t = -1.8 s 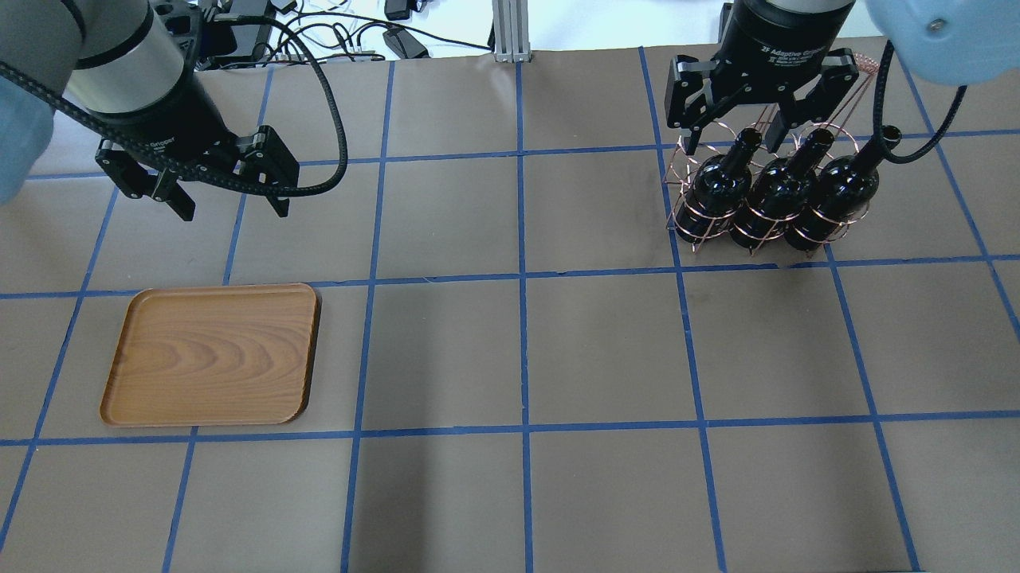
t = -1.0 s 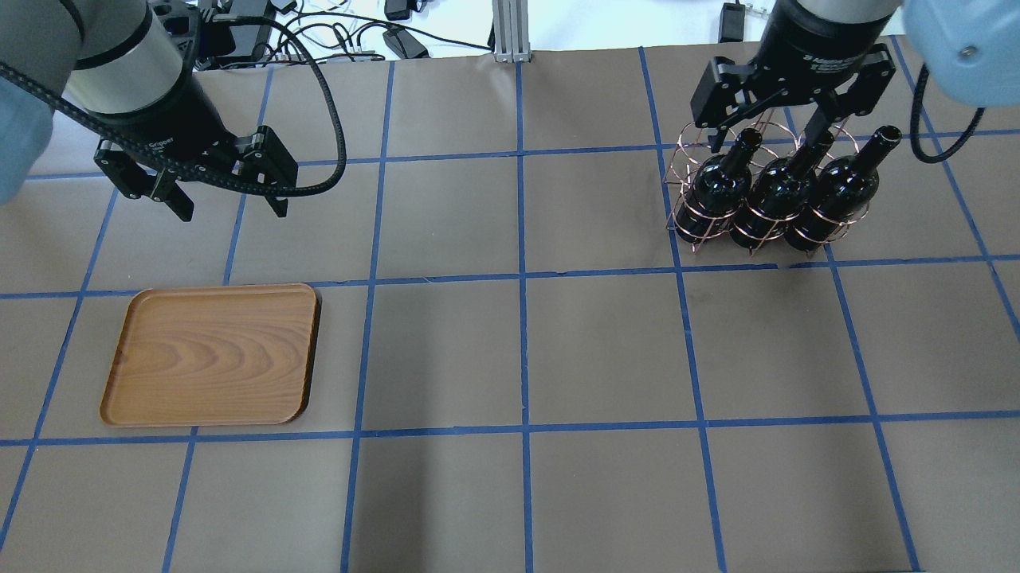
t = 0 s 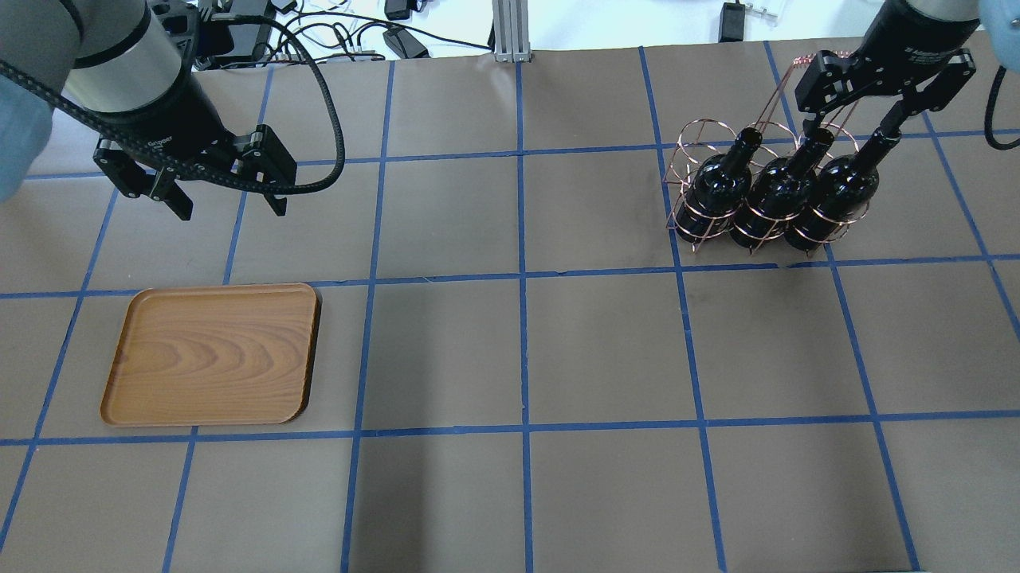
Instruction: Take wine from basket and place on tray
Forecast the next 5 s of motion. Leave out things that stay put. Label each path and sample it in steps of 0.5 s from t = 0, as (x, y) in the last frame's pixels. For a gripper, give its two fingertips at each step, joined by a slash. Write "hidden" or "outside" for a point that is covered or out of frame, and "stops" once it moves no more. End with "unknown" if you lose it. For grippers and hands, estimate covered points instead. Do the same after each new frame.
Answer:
dark wine bottle: (778, 194) (778, 194) (778, 194) (783, 183) (806, 164) (724, 208) (582, 264) (483, 301) (461, 314) stops
robot's right gripper: (804, 131)/(874, 132) (790, 148)/(850, 150) (789, 159)/(835, 159) (798, 158)/(823, 157) (852, 116)/(883, 114) (822, 164)/(860, 166) (551, 228)/(580, 232) (457, 270)/(482, 276) (443, 289)/(467, 296) (432, 288)/(468, 299) (468, 199)/(543, 217)

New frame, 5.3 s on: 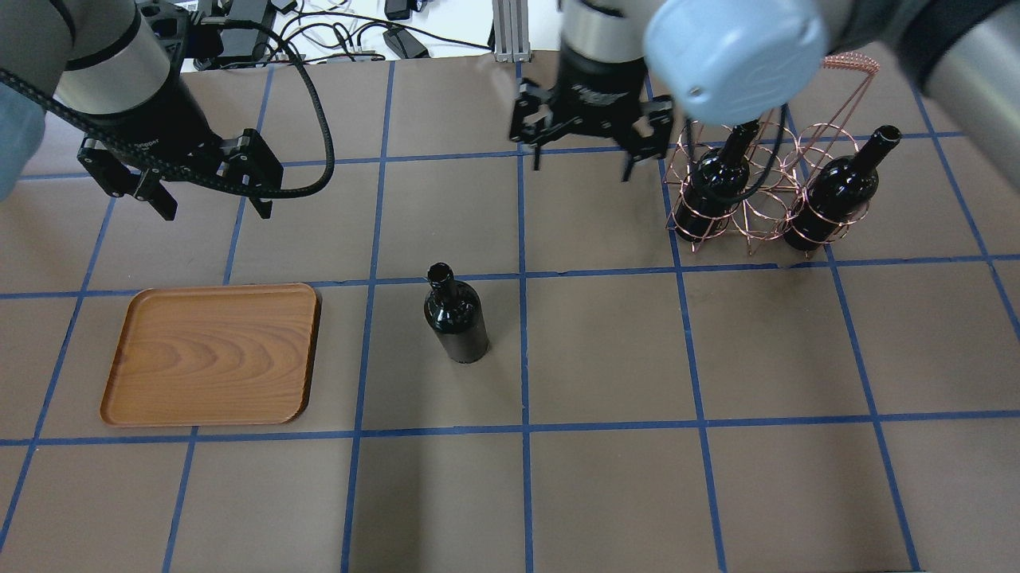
dark wine bottle: (456, 317) (456, 317) (456, 317) (456, 317) (456, 317) (456, 317) (456, 317) (456, 317) (456, 316) (445, 307) (349, 261)
robot's left gripper: (177, 213)/(264, 212) (179, 212)/(266, 211) (201, 207)/(286, 206) (279, 220)/(364, 226) (346, 246)/(427, 254) (388, 268)/(461, 278) (405, 282)/(469, 292) (412, 287)/(468, 296) (424, 293)/(459, 299) (425, 288)/(449, 292) (338, 231)/(364, 234)
robot's right gripper: (578, 153)/(660, 161) (724, 144)/(817, 141) (736, 167)/(834, 159) (726, 168)/(825, 158) (724, 168)/(823, 158) (725, 168)/(824, 159) (725, 172)/(824, 163) stops

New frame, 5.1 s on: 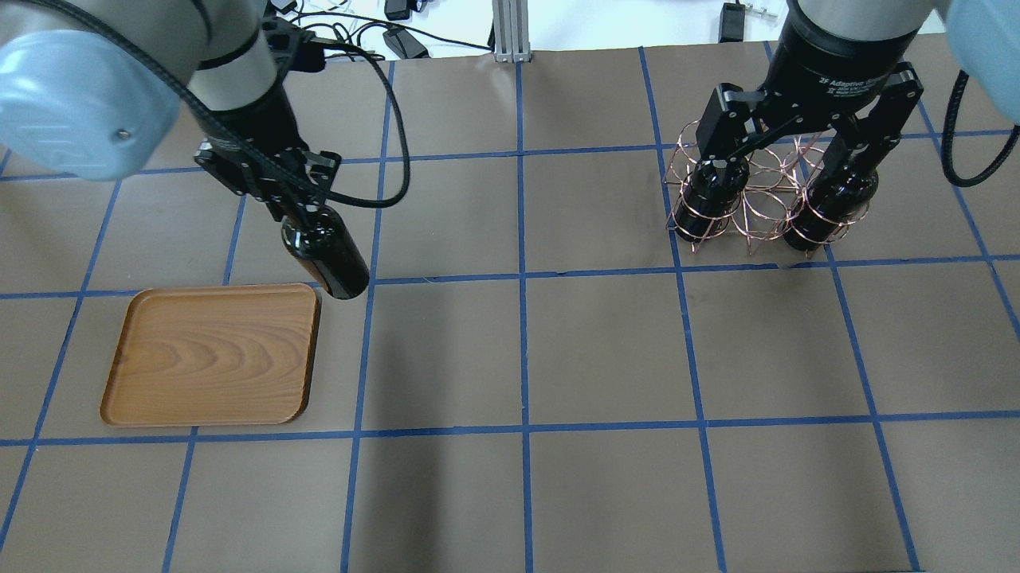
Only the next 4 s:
dark wine bottle: (322, 248) (205, 263) (174, 299) (171, 312) stops
robot's left gripper: (295, 218)/(322, 222) (152, 221)/(177, 225) (109, 269)/(132, 271) (107, 276)/(130, 279) (88, 274)/(138, 278) (55, 229)/(132, 230) (122, 183)/(207, 187) (192, 184)/(280, 191) (205, 206)/(293, 211)

